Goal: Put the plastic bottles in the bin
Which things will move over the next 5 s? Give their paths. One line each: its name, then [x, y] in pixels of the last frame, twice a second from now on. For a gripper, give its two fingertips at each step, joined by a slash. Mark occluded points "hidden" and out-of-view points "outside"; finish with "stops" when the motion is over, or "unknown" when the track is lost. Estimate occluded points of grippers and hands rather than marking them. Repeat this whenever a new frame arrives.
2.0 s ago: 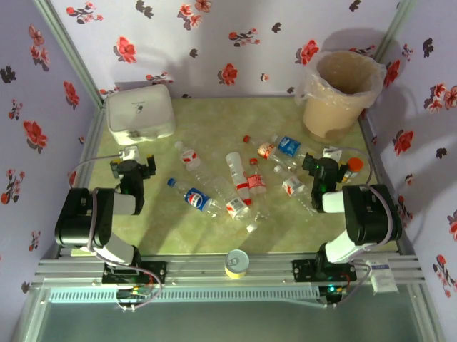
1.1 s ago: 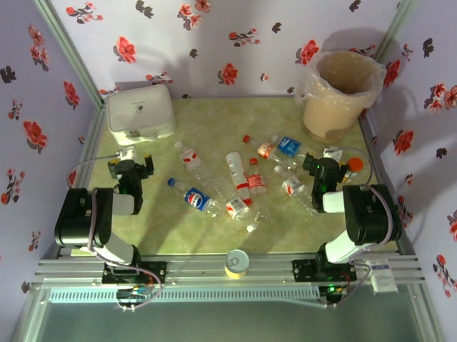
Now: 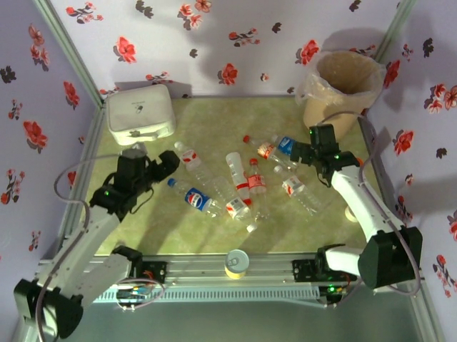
Pepsi bottle with blue cap: [195, 197] [195, 197] [195, 197] [191, 196] [215, 159] [230, 150] [247, 141] [293, 105] [339, 68] [362, 53] [346, 80]
robot's left gripper: [156, 172]/[175, 157] [196, 206]/[207, 187] [199, 210]/[209, 193] [197, 210]/[204, 201] [215, 165]/[224, 166] [230, 169]/[238, 172] [234, 167]/[241, 170] [231, 153]/[248, 160] [217, 162]/[234, 165] [216, 164]/[232, 166] [212, 165]/[228, 167]
robot's right gripper: [299, 151]/[325, 156] [294, 156]/[320, 161] [291, 136]/[318, 142] [286, 137]/[311, 143] [245, 134]/[264, 137] [234, 124]/[248, 128] [239, 121]/[242, 122] [257, 94]/[262, 95] [349, 31]/[357, 33] [379, 17]/[388, 19] [355, 55]/[362, 56]

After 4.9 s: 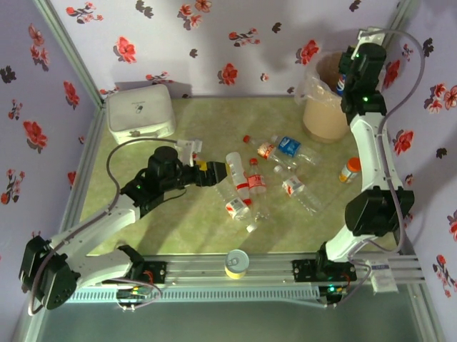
Pepsi bottle with blue cap: [346, 78] [347, 87] hidden hidden hidden hidden hidden hidden hidden hidden hidden
clear water bottle with white cap: [194, 165] [194, 165] [194, 165] [194, 165] [194, 165] [195, 163] [201, 136] [231, 141] [233, 142] [238, 131] [259, 106]
robot's left gripper: [212, 165]/[229, 166] [210, 167]/[227, 168] [183, 174]/[204, 165] [186, 187]/[203, 173] [194, 183]/[211, 168] [201, 183]/[210, 175] [200, 161]/[212, 158] [220, 168]/[230, 171] [224, 165]/[233, 170] [224, 167]/[234, 172] [218, 162]/[235, 170]
robot's right gripper: [357, 49]/[365, 50] [359, 64]/[366, 65] [354, 74]/[374, 81] [360, 62]/[385, 71] [313, 102]/[337, 108] [311, 111]/[335, 116] [284, 110]/[302, 115] [243, 108]/[258, 113] [234, 117]/[245, 121] [238, 117]/[242, 119] [270, 77]/[276, 78]

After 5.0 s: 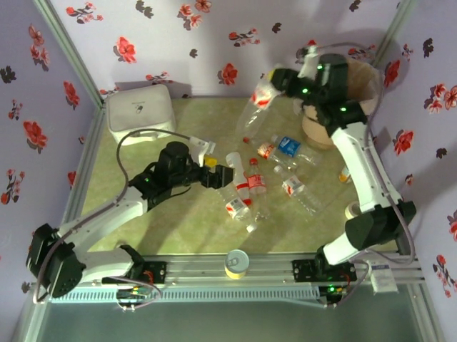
clear water bottle with white cap: [259, 106] [339, 62] [346, 69] hidden hidden hidden hidden hidden hidden hidden hidden
clear water bottle with white cap: [233, 203] [233, 203] [233, 203] [233, 203] [233, 203] [233, 203] [233, 203] [233, 203] [232, 200] [229, 175] [231, 161]
robot's left gripper: [218, 162]/[235, 170] [209, 176]/[226, 182] [210, 174]/[227, 180] [208, 176]/[227, 181] [209, 177]/[227, 180] [208, 185]/[228, 182] [217, 214]/[233, 198] [235, 223]/[252, 206] [239, 223]/[251, 211] [230, 197]/[242, 192] [228, 179]/[238, 181]
robot's right gripper: [272, 75]/[278, 77] [374, 26]/[382, 29] [356, 51]/[365, 53] [342, 68]/[349, 69] [332, 81]/[346, 84] [334, 66]/[362, 72] [339, 75]/[368, 84] [332, 90]/[360, 99] [332, 89]/[360, 99] [305, 106]/[328, 114] [247, 134]/[263, 136]

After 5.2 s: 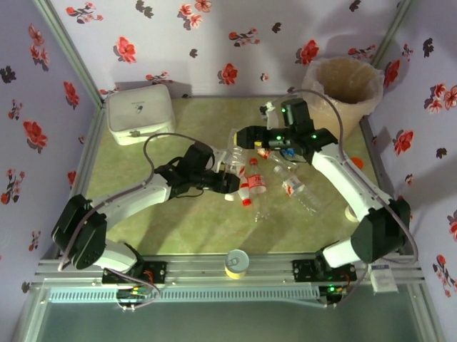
clear water bottle with white cap: [234, 163] [240, 164] [242, 164] [248, 155] [299, 105] [345, 65] [332, 79] [333, 93] hidden [331, 93] [331, 93]
robot's left gripper: [231, 182]/[240, 184] [235, 183]/[243, 185] [238, 184]/[245, 187] [234, 182]/[249, 188] [214, 174]/[233, 181] [209, 181]/[229, 187] [207, 184]/[227, 189] [207, 188]/[229, 189] [206, 186]/[228, 187] [219, 185]/[241, 184] [230, 187]/[248, 183]
robot's right gripper: [236, 140]/[252, 141] [235, 140]/[251, 141] [238, 137]/[249, 139] [245, 131]/[254, 133] [317, 58]/[332, 61] [358, 30]/[378, 33] [338, 59]/[354, 61] [335, 79]/[350, 83] [334, 78]/[356, 85] [346, 66]/[377, 76] [341, 87]/[372, 98]

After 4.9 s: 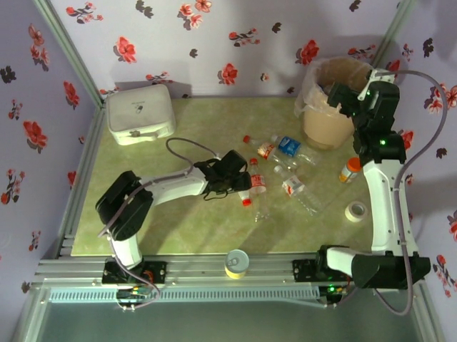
white bottle with red cap: [239, 178] [238, 178] [233, 177] [233, 171] [235, 163] [237, 156] [284, 115] [344, 65] [345, 63] [331, 71] [334, 66]
robot's left gripper: [229, 187]/[246, 183] [231, 191]/[245, 187] [231, 193]/[240, 191] [228, 178]/[233, 178] [230, 175]/[235, 177] [234, 172]/[239, 174] [225, 170]/[242, 177] [220, 173]/[236, 179] [218, 172]/[235, 178] stops
robot's right gripper: [341, 87]/[371, 98] [340, 87]/[370, 97] [331, 91]/[359, 101] [285, 110]/[307, 115] [238, 130]/[254, 133] [230, 138]/[239, 140] [243, 111]/[251, 112] [353, 37]/[366, 41] [346, 43]/[358, 46] [333, 52]/[343, 54] [338, 47]/[348, 50]

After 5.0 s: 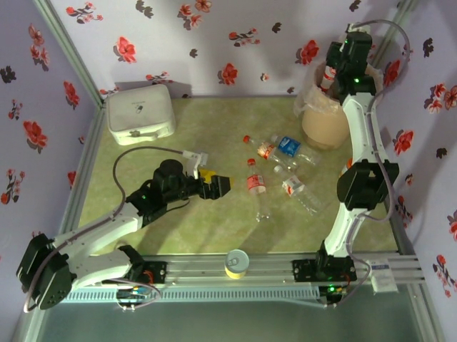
Pepsi bottle with blue cap: hidden [325, 91] [325, 91] [322, 93] [319, 95] [316, 98] stops
white bottle with red cap: [334, 66] [342, 66] [339, 74] [341, 69] [342, 65] [343, 60] [335, 87] [338, 94] stops
cola bottle with red cap and label: [257, 190] [257, 190] [257, 190] [257, 190] [257, 190] [257, 190] [257, 190] [257, 190] [255, 189] [250, 187] [246, 185]
tan bin with plastic liner: [338, 102] [338, 102] [338, 102] [334, 103] [331, 104] stops
robot's left gripper: [216, 174]/[232, 179] [216, 174]/[232, 179] [215, 176]/[232, 181] [217, 176]/[233, 181] [217, 177]/[234, 181] [218, 177]/[235, 181] [220, 180]/[237, 181] [233, 184]/[254, 185] [246, 195]/[268, 199] [249, 201]/[267, 205] [233, 193]/[243, 195]
robot's right gripper: [337, 47]/[348, 50] [347, 45]/[358, 48] [343, 55]/[353, 57] [331, 60]/[341, 63] [336, 59]/[347, 61] [347, 41]/[358, 43] [328, 77]/[344, 80] [335, 56]/[360, 61] [340, 55]/[366, 62] [327, 83]/[351, 90] [299, 115]/[318, 123]

